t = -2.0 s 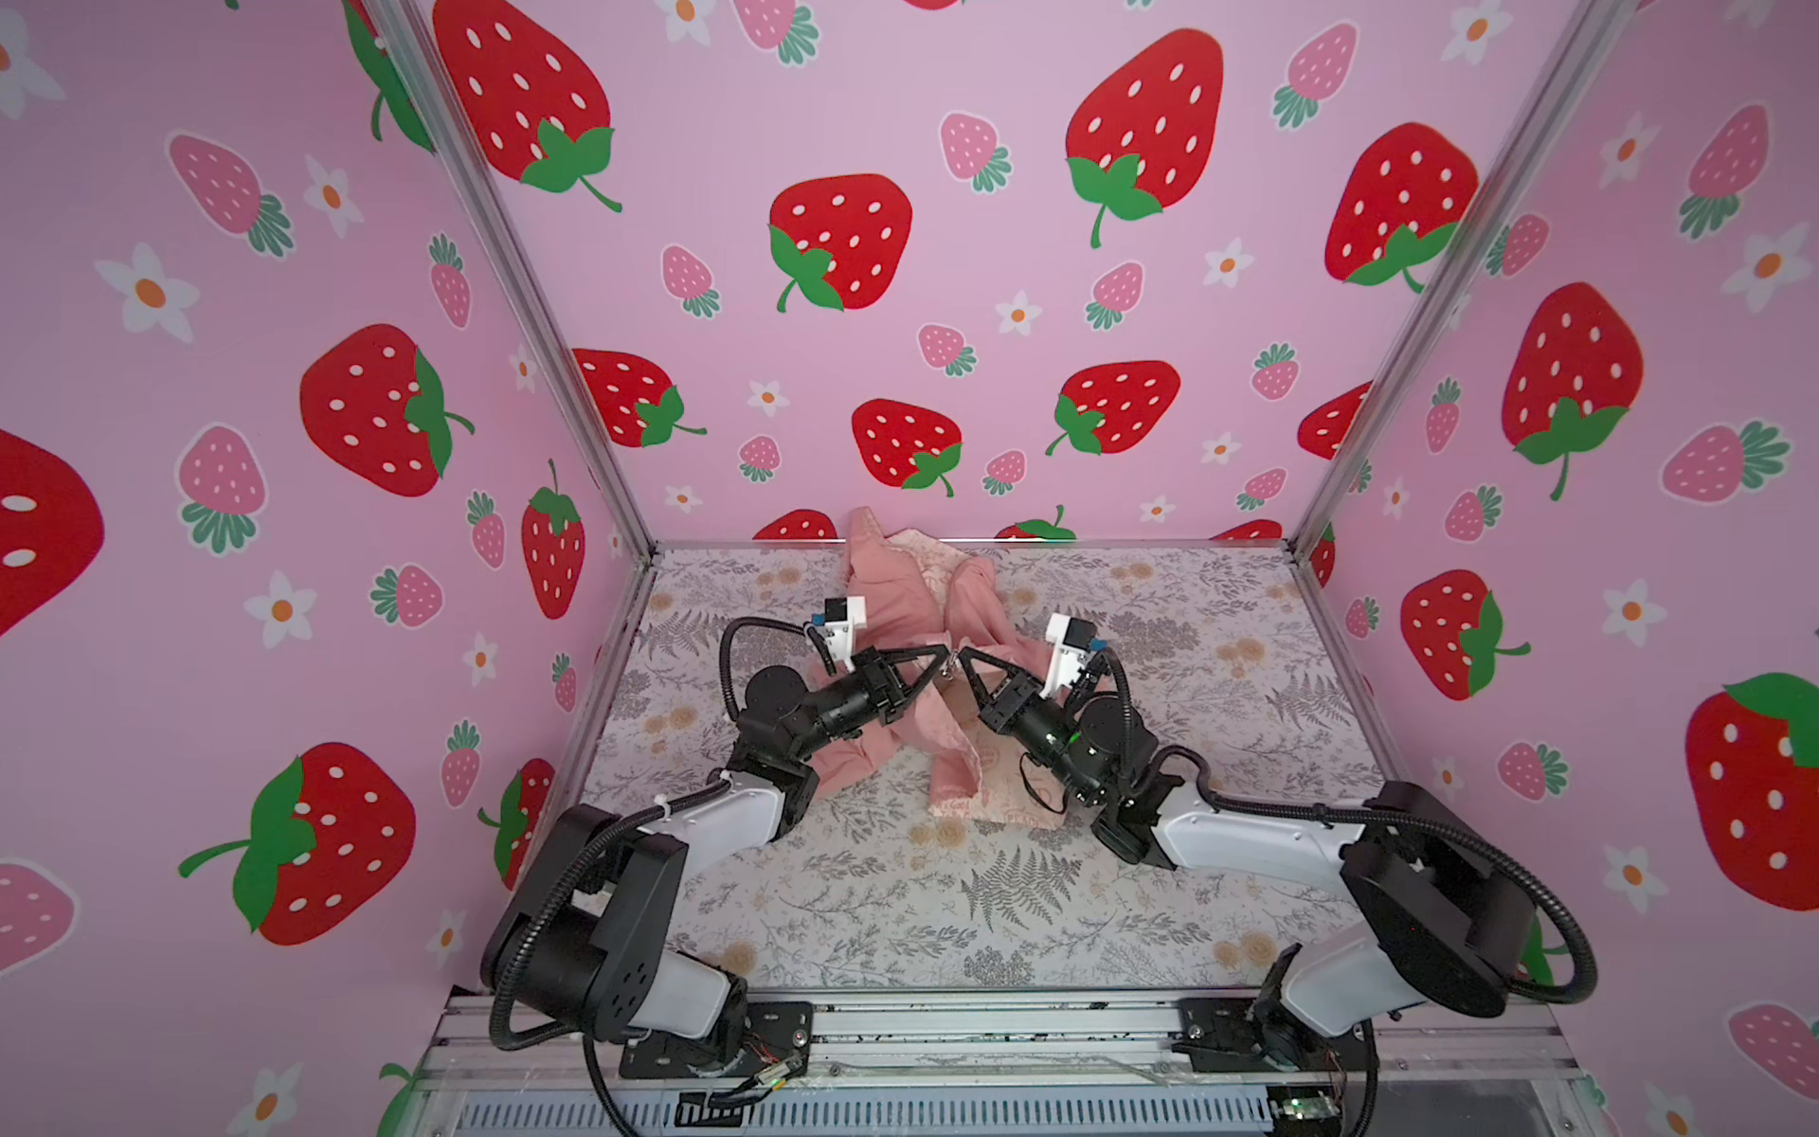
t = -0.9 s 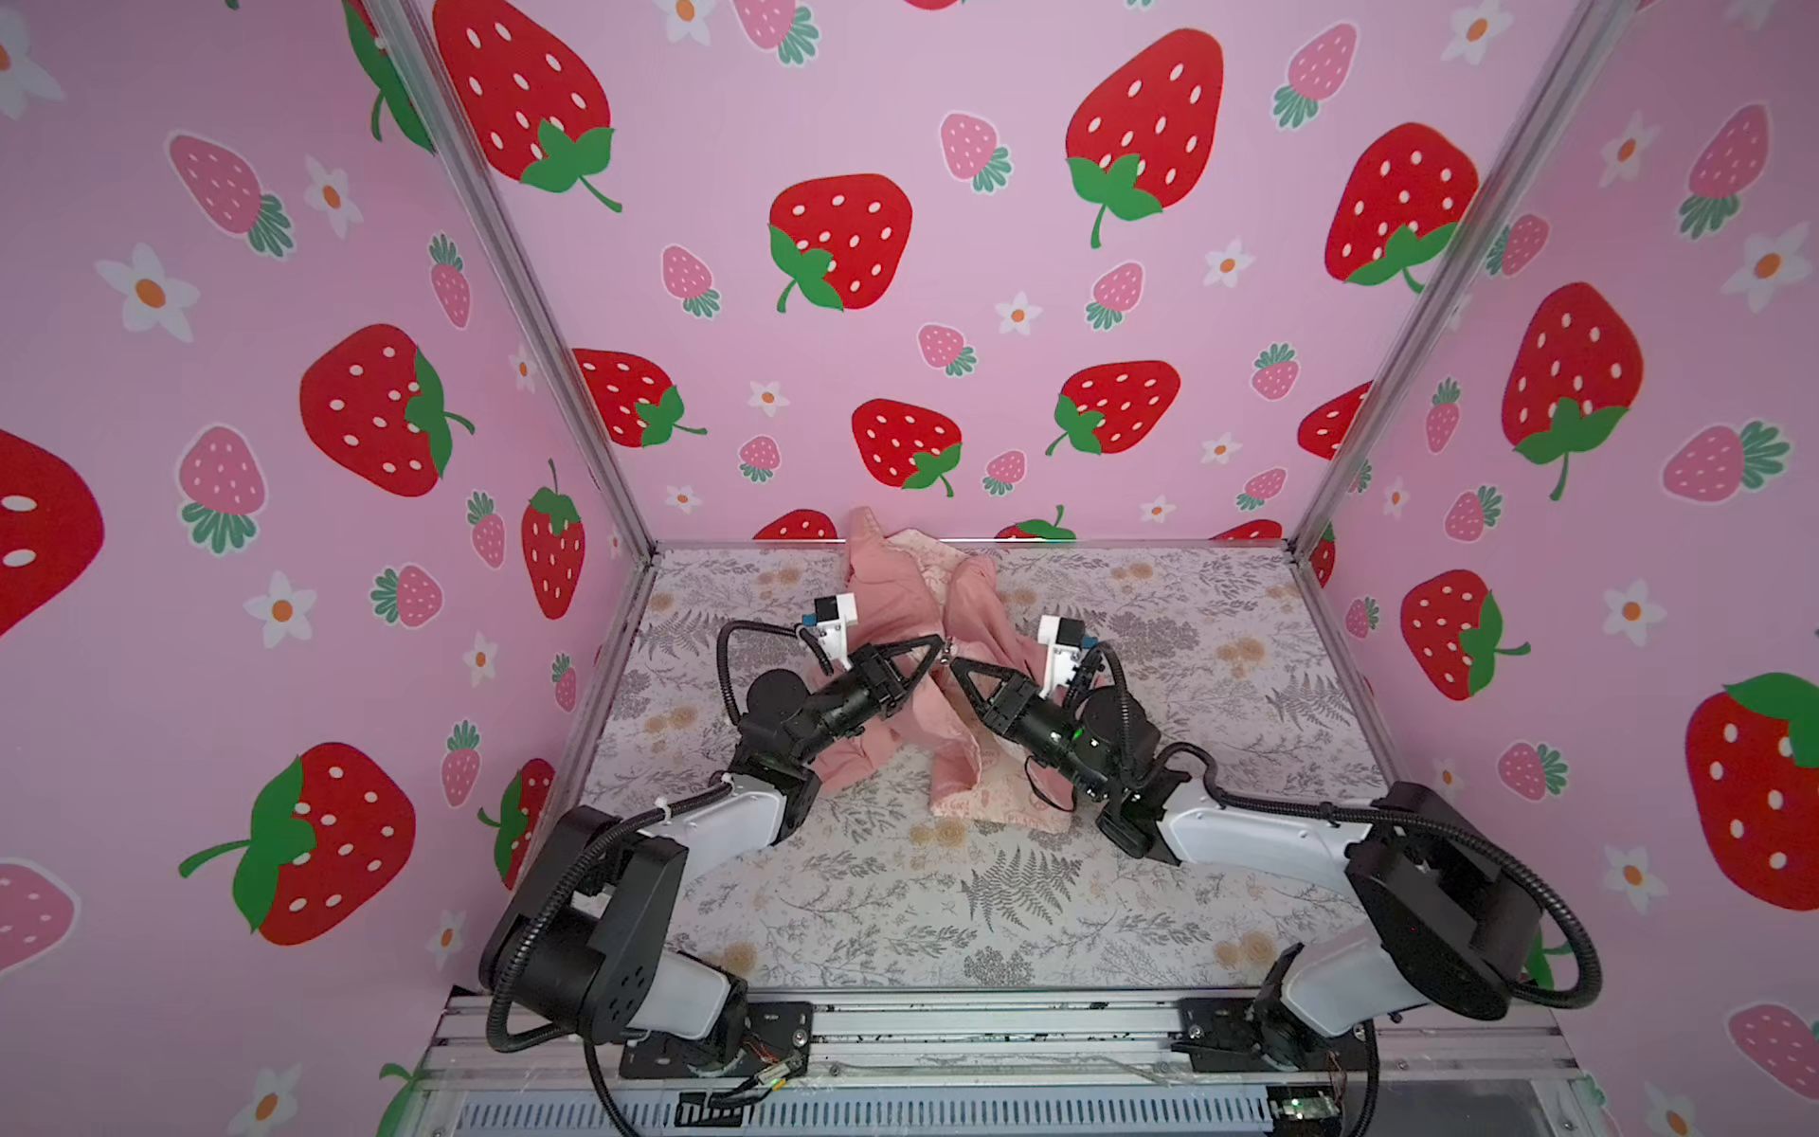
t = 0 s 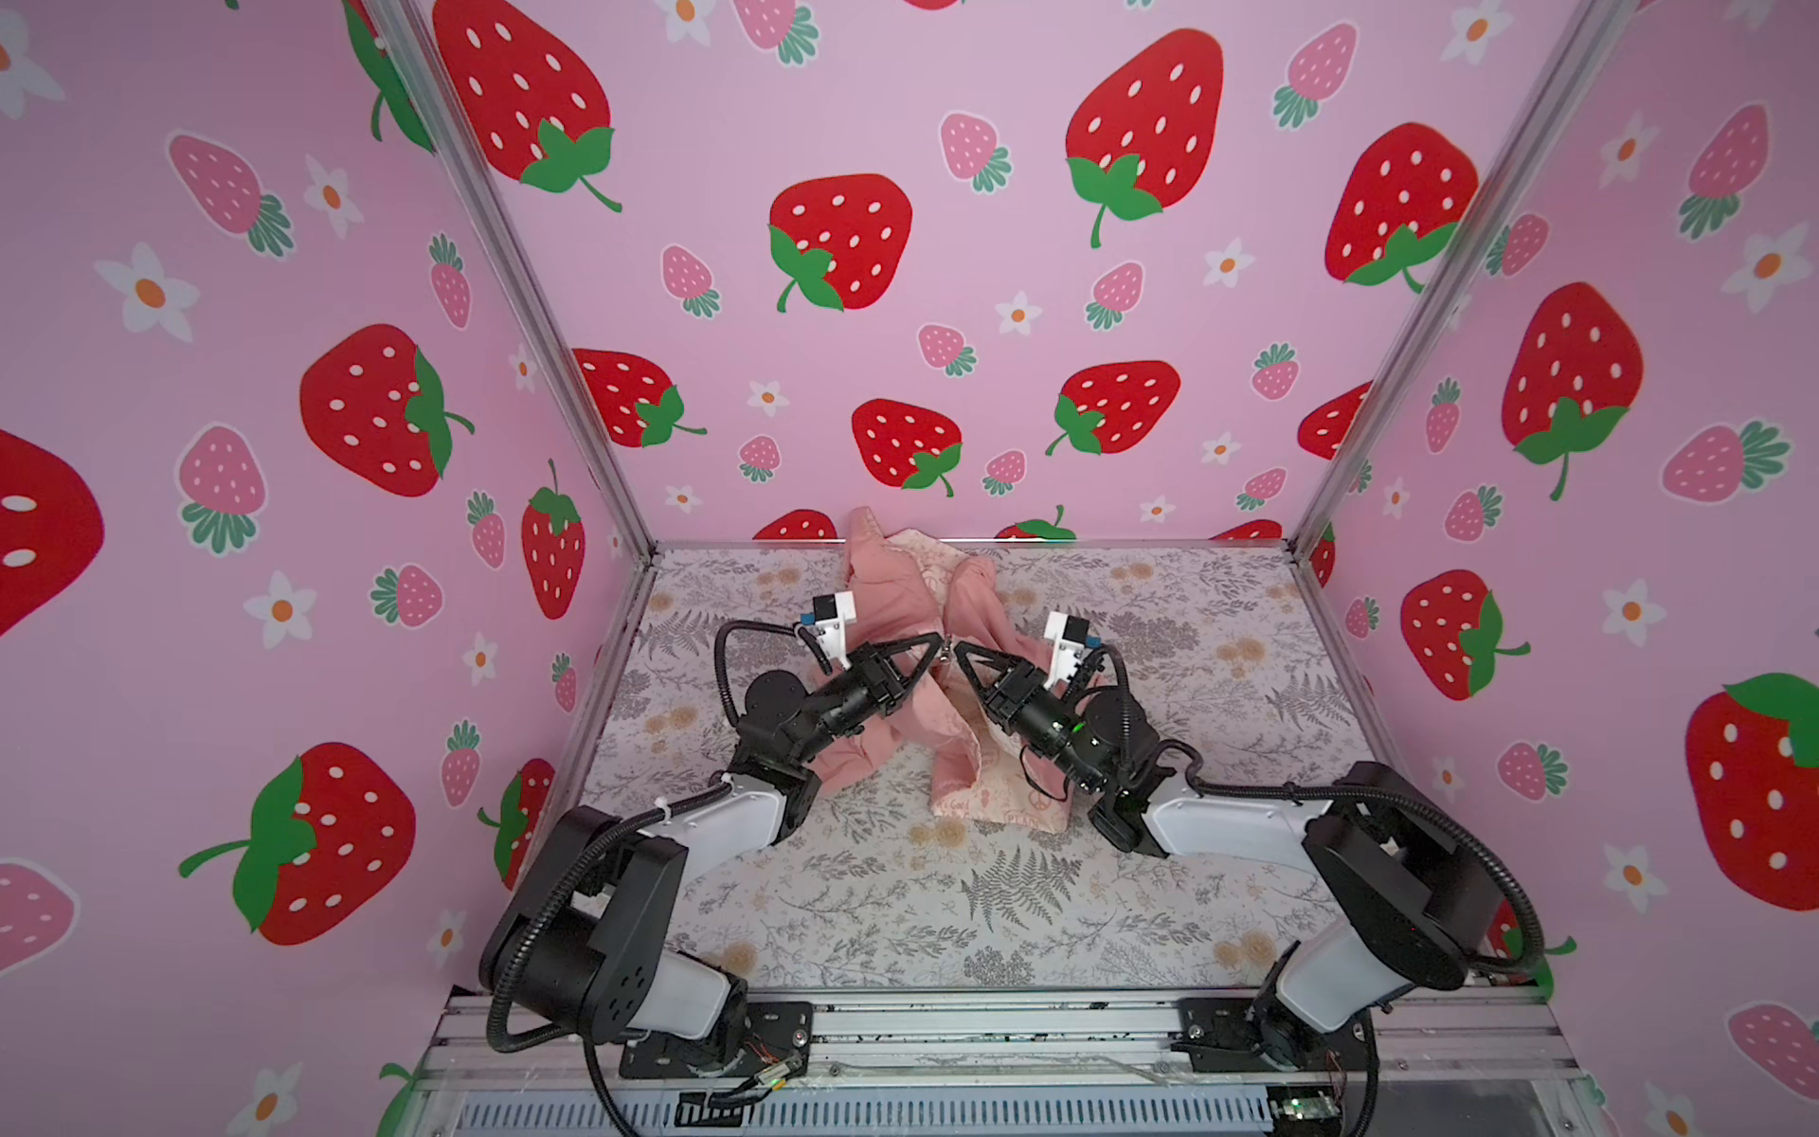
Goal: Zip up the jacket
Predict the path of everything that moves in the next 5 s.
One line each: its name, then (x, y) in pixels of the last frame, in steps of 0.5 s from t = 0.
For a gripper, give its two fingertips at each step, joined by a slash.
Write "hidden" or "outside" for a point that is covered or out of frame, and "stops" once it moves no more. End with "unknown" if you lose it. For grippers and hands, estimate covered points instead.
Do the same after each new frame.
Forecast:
robot's left gripper: (935, 646)/(935, 646) (935, 645)/(935, 645) (935, 646)/(935, 645) (935, 646)/(935, 646) (940, 640)/(940, 640) (946, 651)/(946, 651) (930, 638)/(930, 638) (928, 665)/(928, 664) (925, 687)/(925, 687) (926, 678)/(925, 678) (928, 664)/(928, 664)
robot's right gripper: (964, 647)/(964, 654) (966, 644)/(966, 648) (962, 641)/(962, 645) (959, 645)/(959, 646) (958, 652)/(959, 652) (966, 665)/(966, 665) (947, 645)/(948, 645) (941, 671)/(942, 671) stops

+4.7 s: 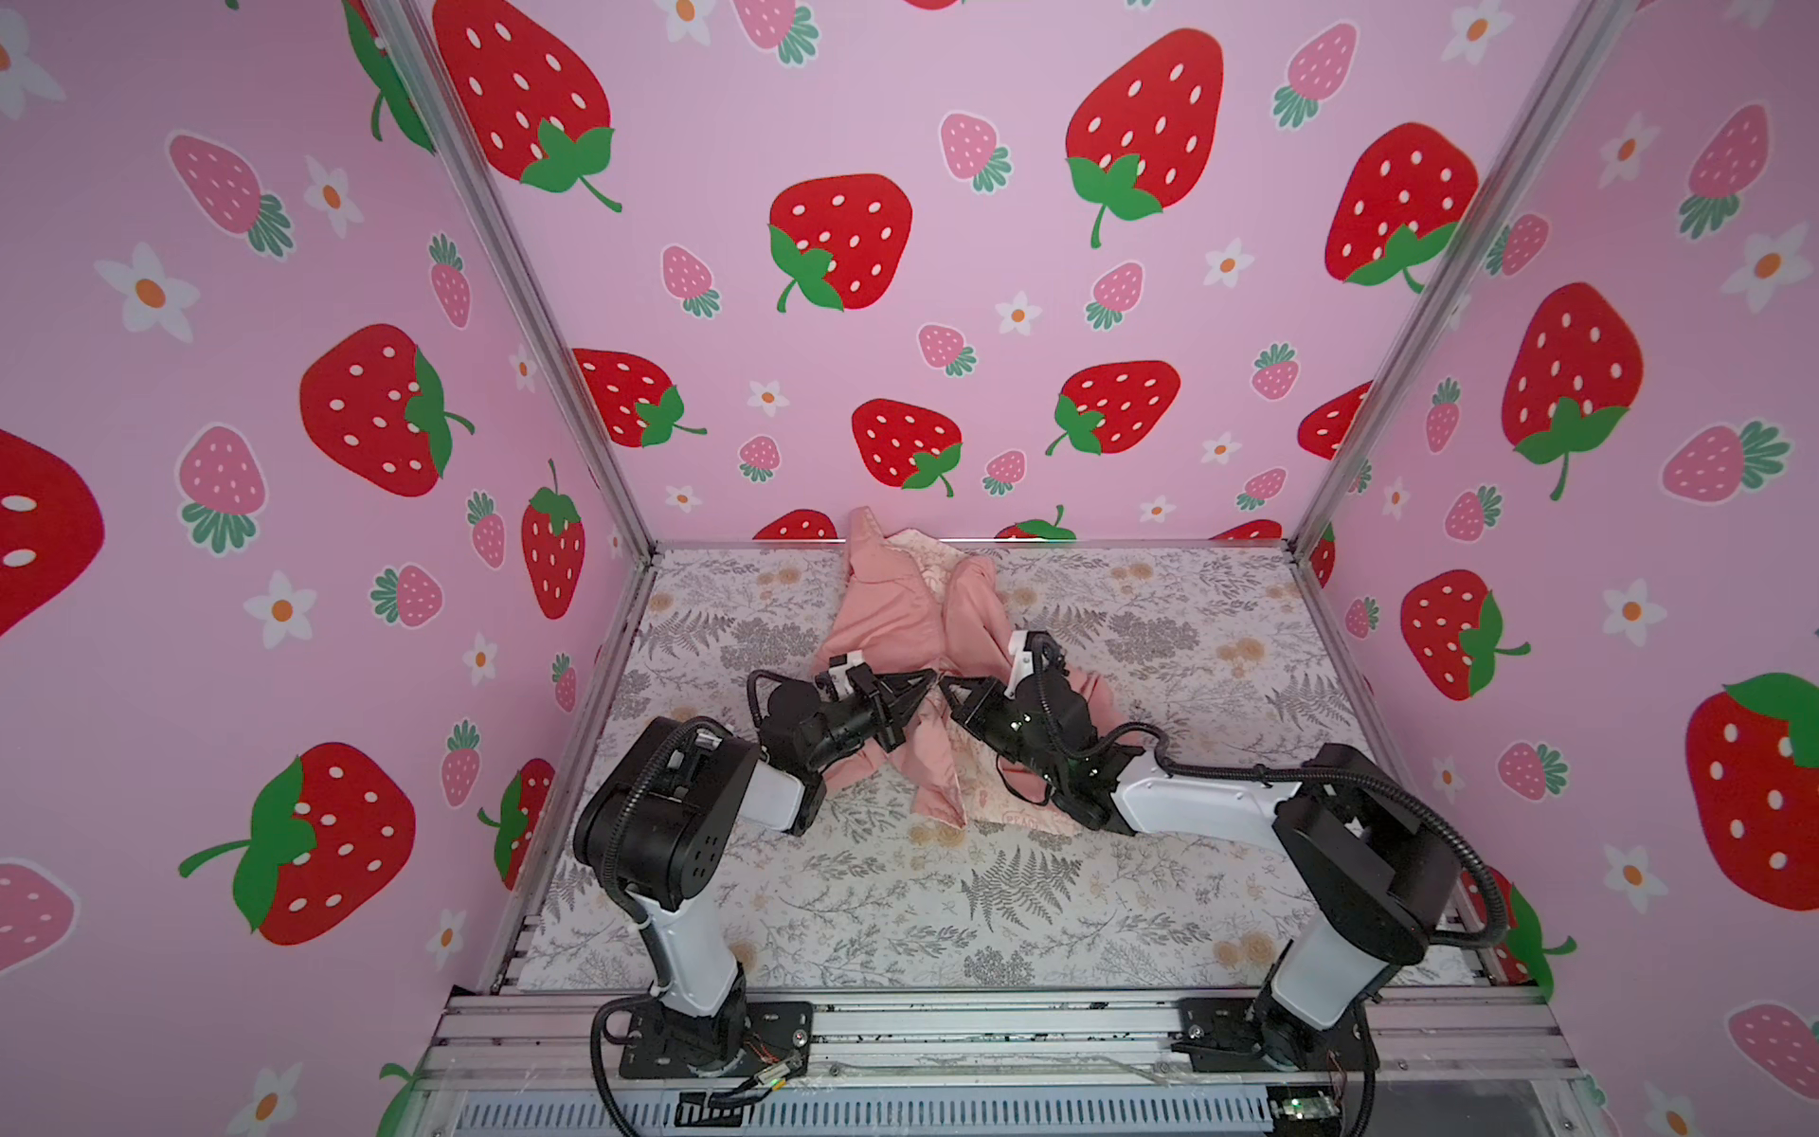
robot's left gripper: (927, 675)/(927, 675) (929, 660)/(929, 659) (936, 661)/(936, 660) (938, 655)/(937, 655) (940, 663)/(940, 662) (940, 666)/(940, 666) (928, 655)/(928, 655) (924, 690)/(924, 690) (898, 684)/(899, 684) stops
robot's right gripper: (938, 686)/(938, 686) (938, 675)/(938, 675) (941, 685)/(941, 685) (946, 681)/(946, 681) (951, 690)/(951, 690) (951, 694)/(951, 694) (933, 684)/(933, 684) (931, 718)/(931, 718) (906, 824)/(918, 826) (947, 797)/(978, 786) (912, 722)/(951, 696)

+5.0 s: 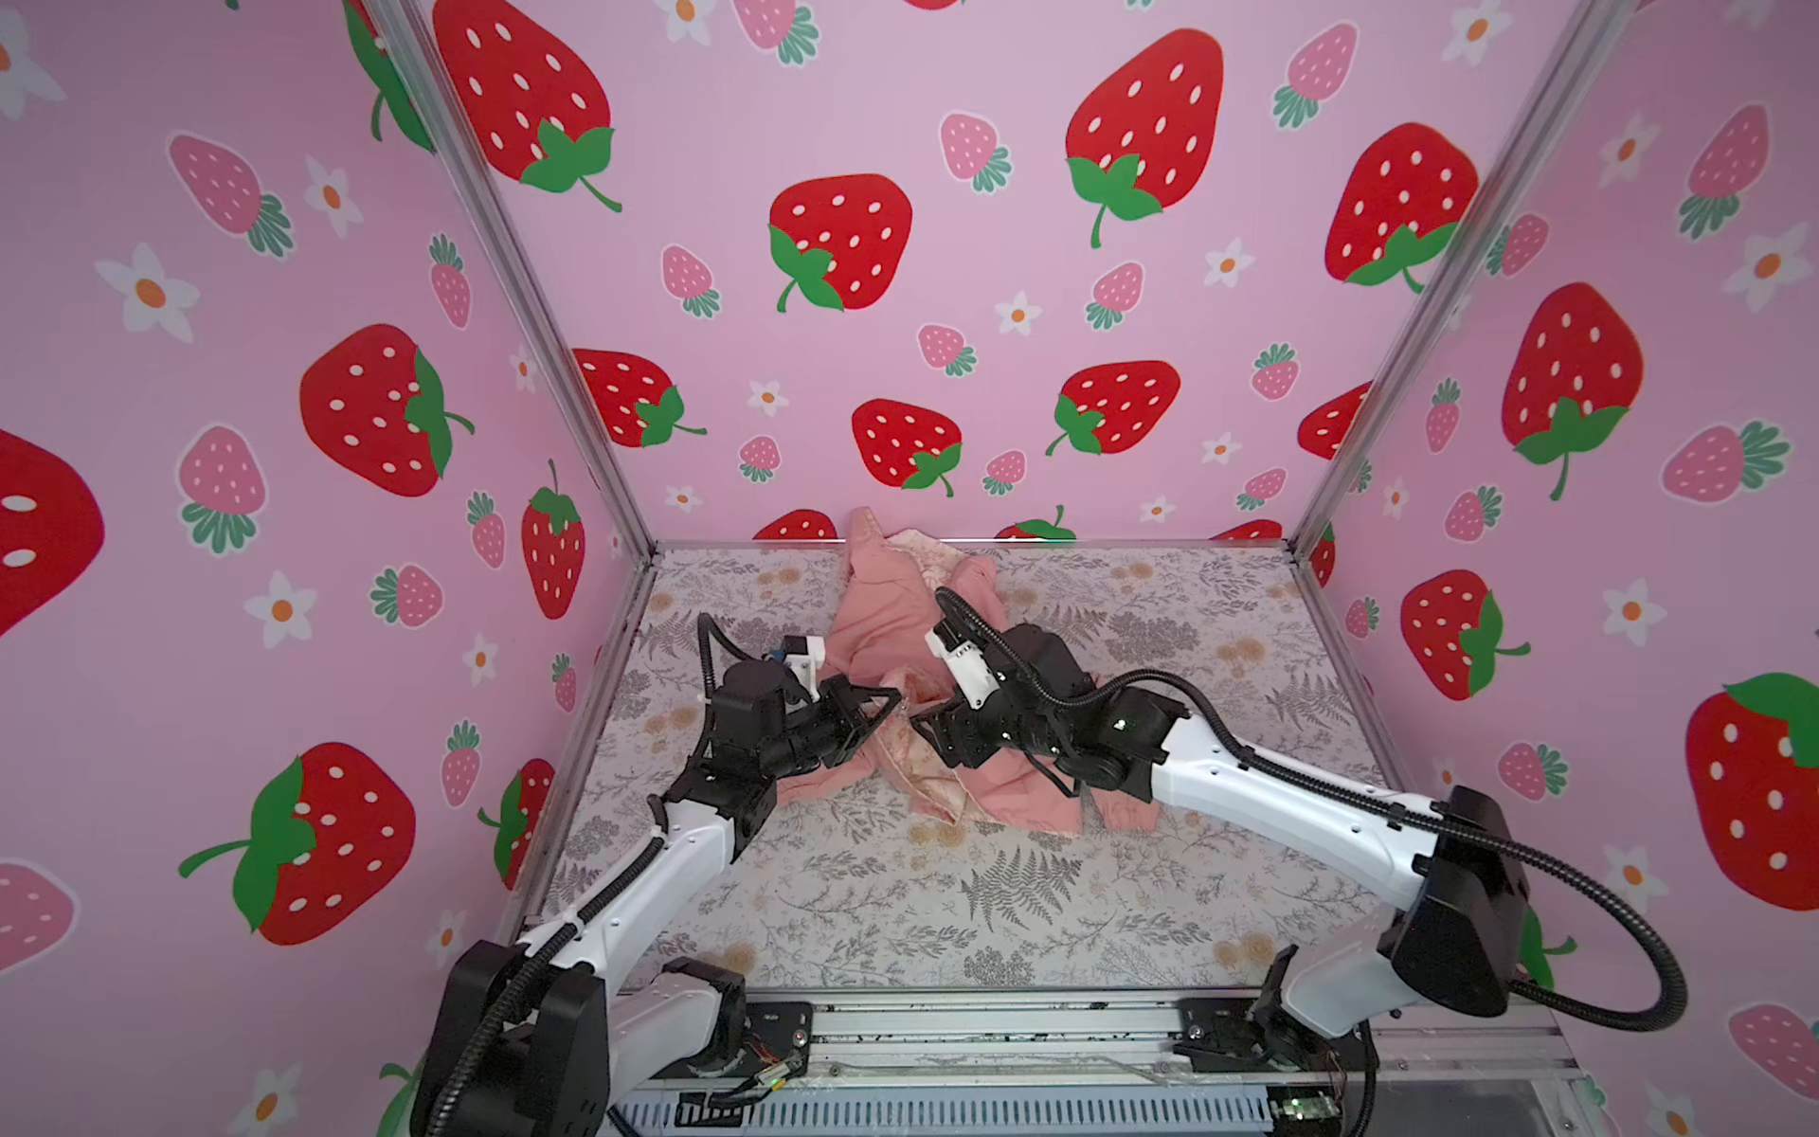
robot's left gripper: (895, 694)/(895, 694) (903, 698)/(903, 697) (905, 699)/(905, 699) (905, 700)/(905, 699) (905, 700)/(905, 699) (905, 700)/(905, 699) (906, 700)/(906, 700) (906, 700)/(907, 700) (900, 712)/(910, 700) (908, 746)/(922, 739) (915, 743)/(926, 737)
robot's right gripper: (909, 723)/(949, 696) (890, 744)/(930, 706) (899, 723)/(927, 698) (903, 719)/(921, 704) (903, 719)/(919, 705) (905, 715)/(916, 705) (910, 708)/(915, 704) (915, 702)/(915, 701) (925, 701)/(925, 701) (912, 703)/(912, 703) (909, 704)/(909, 704)

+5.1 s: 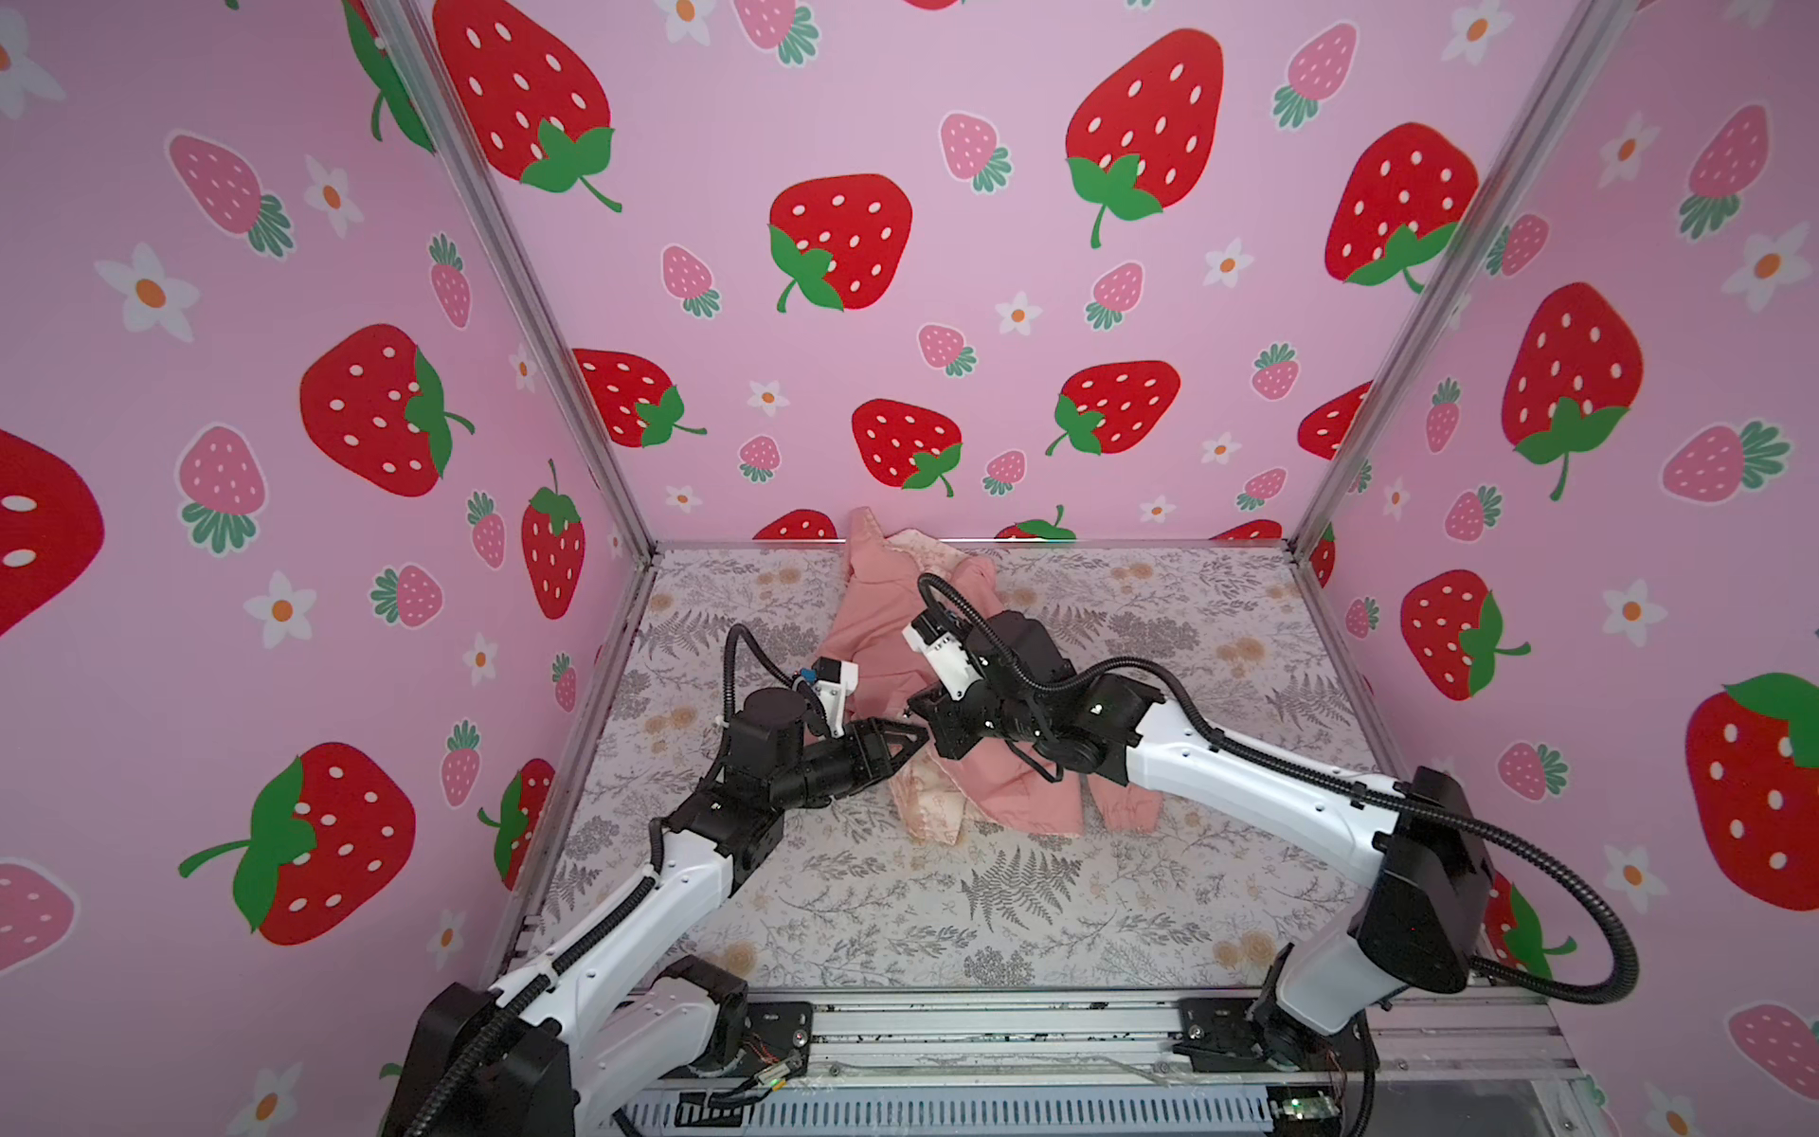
pink jacket: (966, 699) (966, 699) (966, 699) (967, 699) (970, 699) (960, 697) (899, 687) (846, 681) (845, 691) stops
robot's left gripper: (915, 738)/(926, 733) (919, 729)/(919, 729) (911, 737)/(914, 735) (912, 734)/(919, 727) (910, 733)/(911, 732) (907, 708)/(908, 708) (894, 683)/(895, 683) (876, 676)/(877, 676) (861, 723)/(861, 723) (860, 759)/(861, 758) (860, 764)/(861, 763)
robot's right gripper: (908, 705)/(908, 704) (913, 707)/(913, 707) (937, 701)/(937, 701) (935, 705)/(935, 705) (999, 672)/(1038, 663) (1117, 766)/(1154, 777) (974, 772)/(1004, 781) (855, 765)/(886, 773) (961, 645)/(1008, 655) (887, 597)/(932, 608) (877, 593)/(893, 604)

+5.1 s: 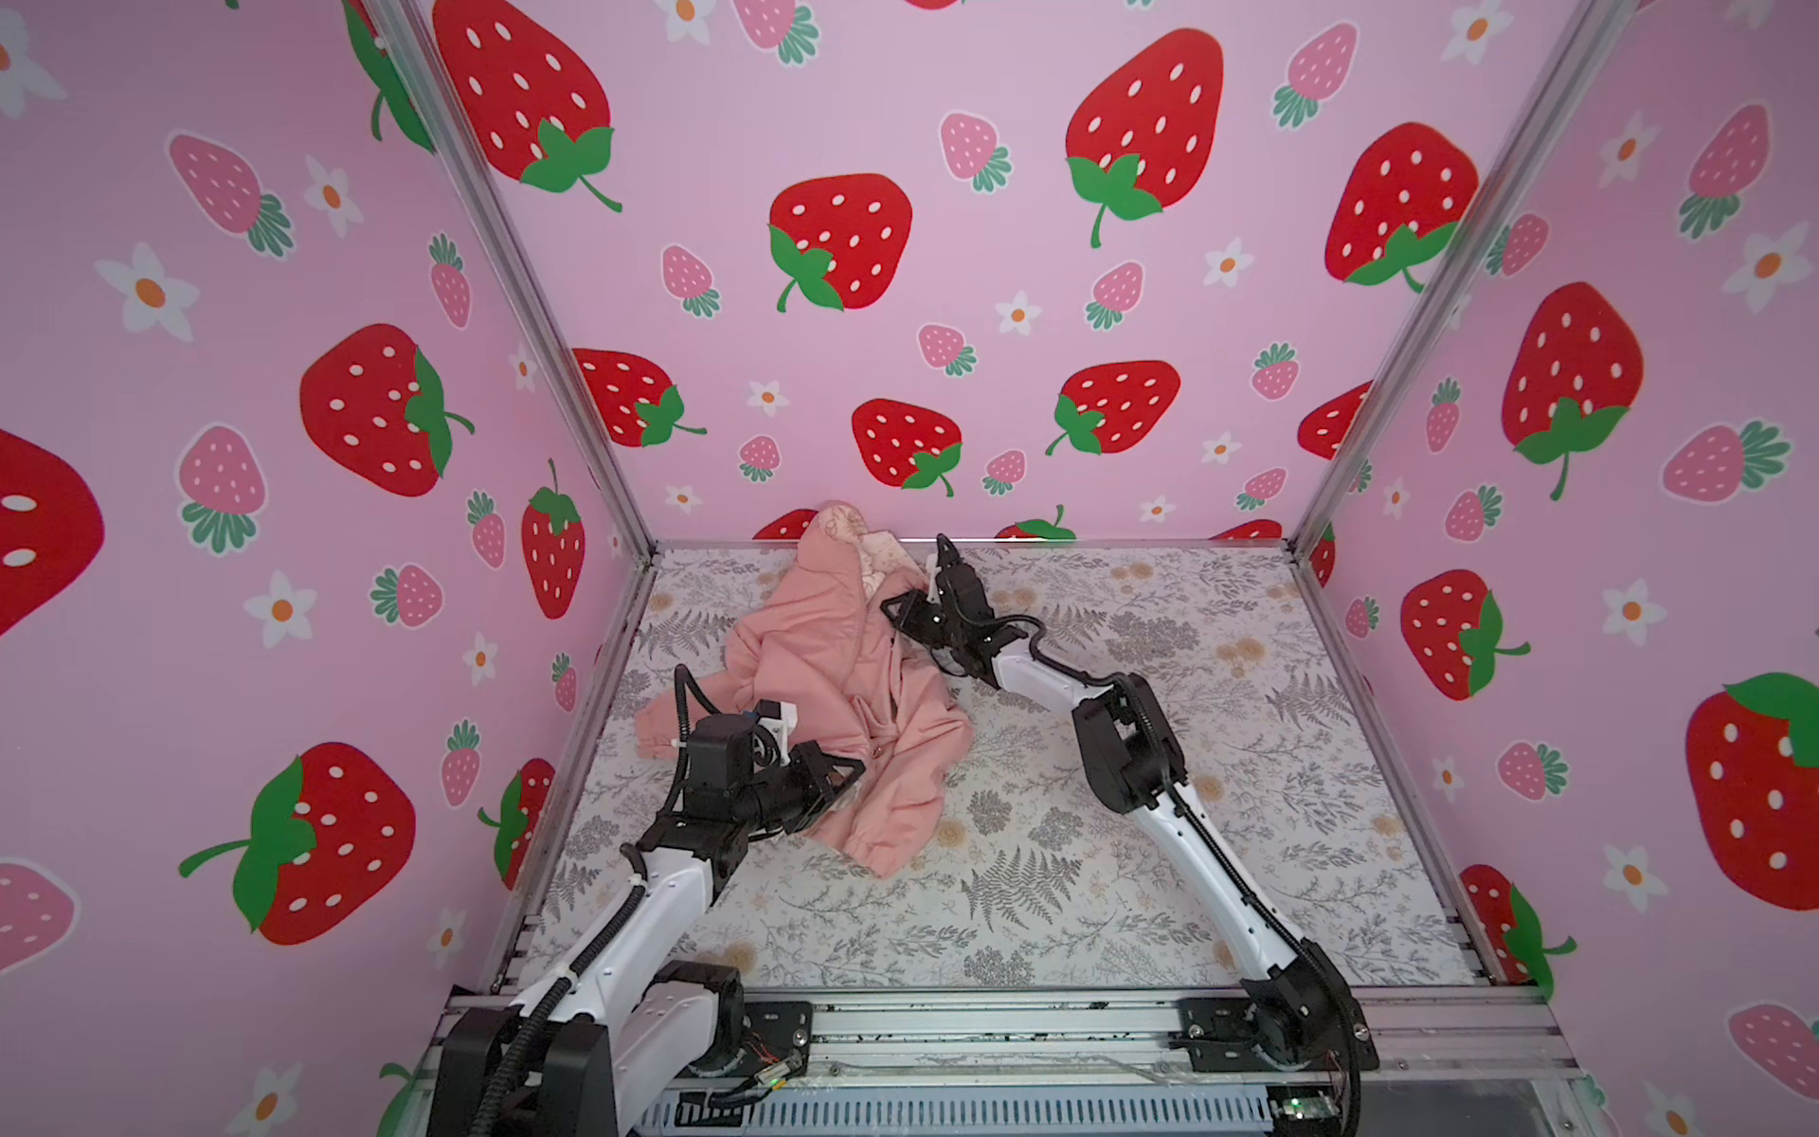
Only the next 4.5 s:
pink jacket: (836, 694) (907, 698) (1029, 722) stops
robot's left gripper: (859, 764)/(860, 764) (859, 748)/(860, 747) (915, 687)/(916, 686) (931, 693)/(932, 693) (949, 684)/(949, 683) stops
robot's right gripper: (882, 597)/(888, 601) (988, 611)/(988, 611) (1146, 704)/(1161, 716) (1175, 711)/(1211, 737) (998, 714)/(1024, 714) (975, 691)/(993, 693) stops

